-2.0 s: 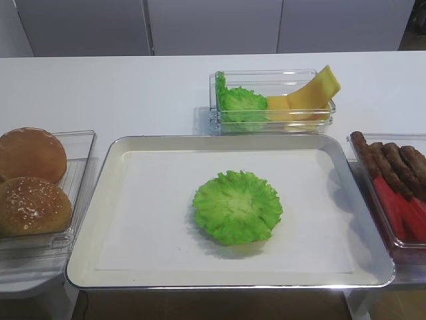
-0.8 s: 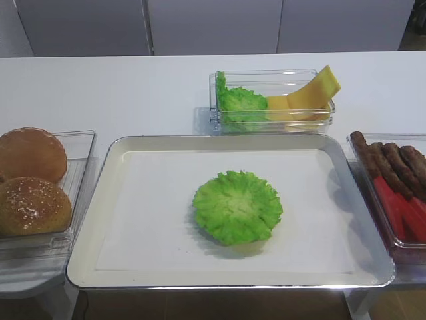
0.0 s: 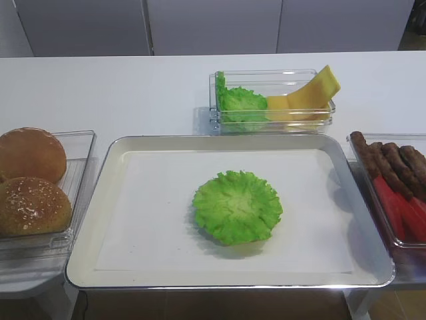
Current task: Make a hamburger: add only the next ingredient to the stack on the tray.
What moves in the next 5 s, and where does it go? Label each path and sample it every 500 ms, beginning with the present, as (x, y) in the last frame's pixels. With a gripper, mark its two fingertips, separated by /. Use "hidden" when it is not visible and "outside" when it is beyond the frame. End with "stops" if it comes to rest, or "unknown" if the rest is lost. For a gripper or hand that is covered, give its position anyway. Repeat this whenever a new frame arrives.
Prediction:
red tomato slice: (389, 208) (389, 208) (389, 208) (389, 208) (389, 208) (390, 208) (391, 207) (392, 206) (399, 191) (387, 154) (307, 146)
robot's right gripper: outside outside (384, 145)/(425, 148) (358, 187)/(394, 185) (360, 194)/(385, 193) (369, 194)/(384, 192) (370, 196)/(385, 194) (376, 196)/(381, 196) (387, 183)/(392, 182) (399, 117)/(404, 117) (282, 136)/(286, 134)

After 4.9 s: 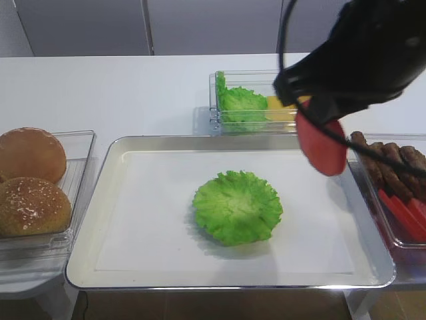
red tomato slice: (321, 138) (265, 172) (261, 179) (256, 185) (251, 192) (243, 201) (238, 207) stops
robot's right gripper: (311, 121)/(316, 120) (253, 158)/(257, 156) (247, 165)/(250, 162) (245, 170)/(248, 167) (229, 186)/(255, 170) (214, 198)/(257, 175) (271, 158)/(311, 149) (415, 123)/outside outside outside outside

